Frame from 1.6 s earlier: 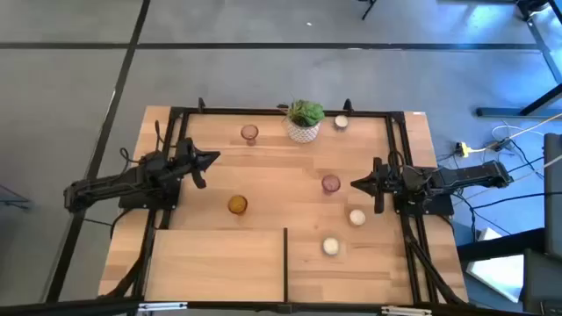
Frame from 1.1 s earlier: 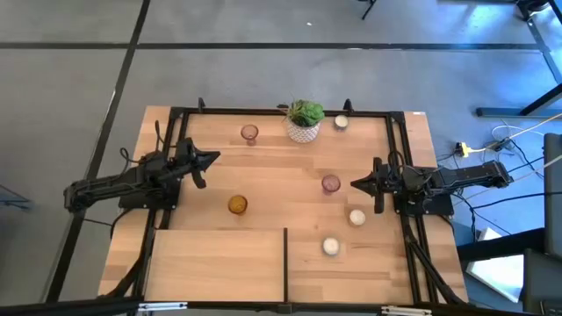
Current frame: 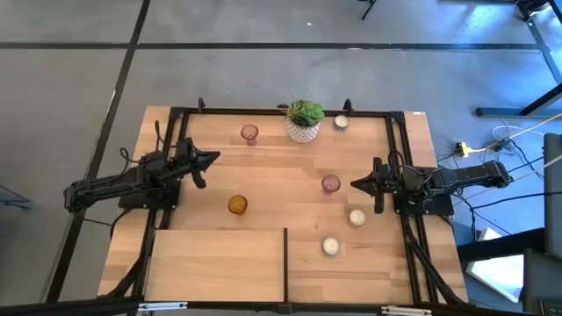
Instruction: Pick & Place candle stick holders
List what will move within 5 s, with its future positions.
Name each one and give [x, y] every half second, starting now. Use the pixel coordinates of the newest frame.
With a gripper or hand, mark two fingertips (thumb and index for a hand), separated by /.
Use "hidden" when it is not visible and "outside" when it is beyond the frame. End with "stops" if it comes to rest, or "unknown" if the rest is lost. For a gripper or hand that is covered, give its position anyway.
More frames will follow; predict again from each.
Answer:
robot's left gripper: [221, 154]/[221, 154] [221, 154]/[221, 154] [221, 154]/[221, 154] [210, 139]/[210, 139] [160, 111]/[160, 111] [165, 109]/[165, 109] [231, 117]/[231, 117] [244, 115]/[243, 115] [243, 123]/[243, 123] [247, 128]/[247, 128] [249, 138]/[249, 139]
robot's right gripper: [351, 184]/[351, 184] [355, 174]/[355, 174] [371, 148]/[371, 148] [375, 138]/[374, 138] [375, 137]/[375, 137] [370, 141]/[369, 141] [366, 145]/[366, 145] [360, 152]/[360, 152] [368, 143]/[366, 142] [361, 142]/[373, 141] [347, 129]/[359, 129]

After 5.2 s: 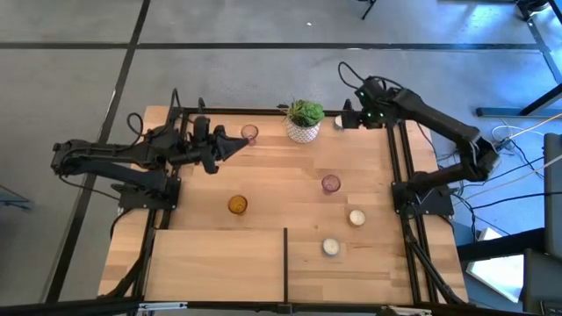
human hand: outside outside [352, 304]/[372, 303] [348, 289]/[372, 291] [345, 296]/[369, 298] [344, 300]/[367, 300] [345, 300]/[367, 300] [345, 300]/[366, 299] [345, 301]/[366, 299] [345, 304]/[366, 301] [344, 307]/[365, 302]
robot's right gripper: [350, 125]/[362, 125] [344, 123]/[355, 123] [346, 109]/[354, 114] [346, 102]/[355, 108] [344, 115]/[352, 120] [345, 119]/[354, 124] [345, 121]/[354, 125] [346, 121]/[355, 125] [345, 121]/[353, 124] [340, 119]/[350, 122] [335, 122]/[347, 127]

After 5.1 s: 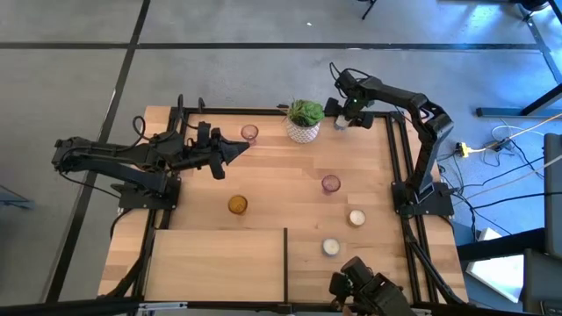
human hand: [344, 307]/[365, 302] [343, 306]/[365, 301] [341, 304]/[364, 301] [338, 302]/[363, 299] [336, 299]/[361, 298] stops

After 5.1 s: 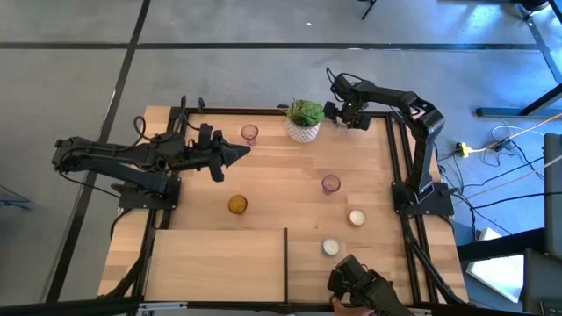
white candle in grey holder: [342, 120] [343, 122] [344, 121] [344, 119] [345, 120] [347, 120] [352, 122] [353, 123] [352, 125] [351, 131] [350, 139]
human hand: [335, 298]/[356, 298] [337, 301]/[356, 299] [337, 299]/[356, 297] [337, 295]/[356, 294] [339, 299]/[357, 297] [342, 302]/[361, 298] [353, 311]/[370, 303] outside outside outside outside
robot's right gripper: [334, 123]/[347, 128] [336, 127]/[347, 130] [335, 124]/[350, 129] [334, 121]/[349, 126] [336, 125]/[350, 129] [338, 124]/[352, 126] [348, 129]/[363, 126] [345, 128]/[360, 125] [345, 132]/[359, 127] [345, 136]/[358, 128] [351, 133]/[365, 125]

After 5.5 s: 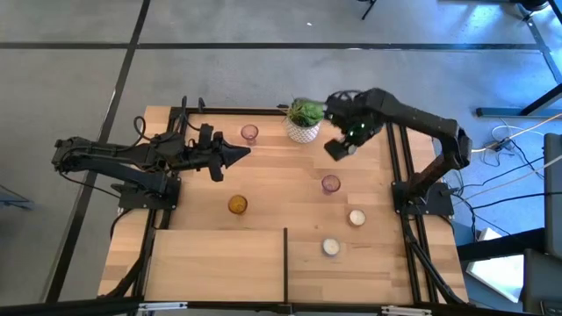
white candle in grey holder: [349, 147] [326, 176] [302, 214] [287, 233] [282, 244] [290, 242] [291, 244] [289, 241] [287, 239] [285, 236] [281, 243]
robot's left gripper: [251, 150]/[251, 150] [246, 166]/[246, 166] [239, 204]/[239, 204] [243, 218]/[244, 218] [239, 261]/[239, 261] [277, 264]/[281, 260] [281, 246]/[287, 241] [285, 242]/[291, 236] [288, 238]/[295, 233] [290, 239]/[295, 235] [286, 246]/[289, 244]
robot's right gripper: [338, 156]/[352, 146] [319, 192]/[330, 178] [297, 229]/[305, 213] [281, 257]/[285, 239] [278, 258]/[281, 240] [286, 257]/[290, 238] [287, 258]/[291, 238] [284, 253]/[289, 234] [282, 248]/[287, 229] [281, 247]/[287, 228] [285, 253]/[290, 230]

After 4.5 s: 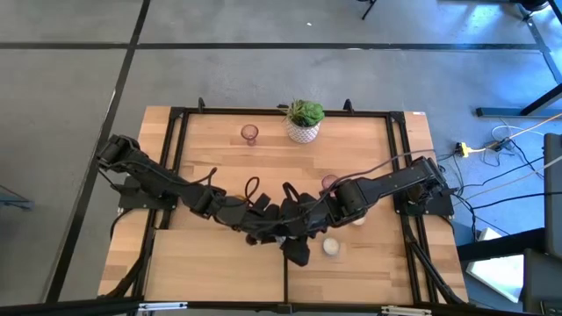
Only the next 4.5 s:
white candle in grey holder: [285, 236] [281, 243] [260, 268] [247, 275] [240, 279] stops
robot's left gripper: [290, 239]/[295, 235] [286, 246]/[289, 244] [261, 273]/[265, 272] [247, 278]/[252, 279] [240, 281]/[246, 282] [239, 282]/[248, 284] [233, 284]/[244, 287] [228, 274]/[239, 279] [236, 254]/[240, 256] [217, 289]/[217, 290]
robot's right gripper: [281, 247]/[287, 228] [285, 253]/[290, 230] [297, 261]/[300, 237] [295, 258]/[299, 234] [294, 256]/[298, 231] [292, 254]/[298, 230] [293, 254]/[298, 230] [292, 253]/[298, 229] [314, 251]/[320, 228] [322, 250]/[325, 241]

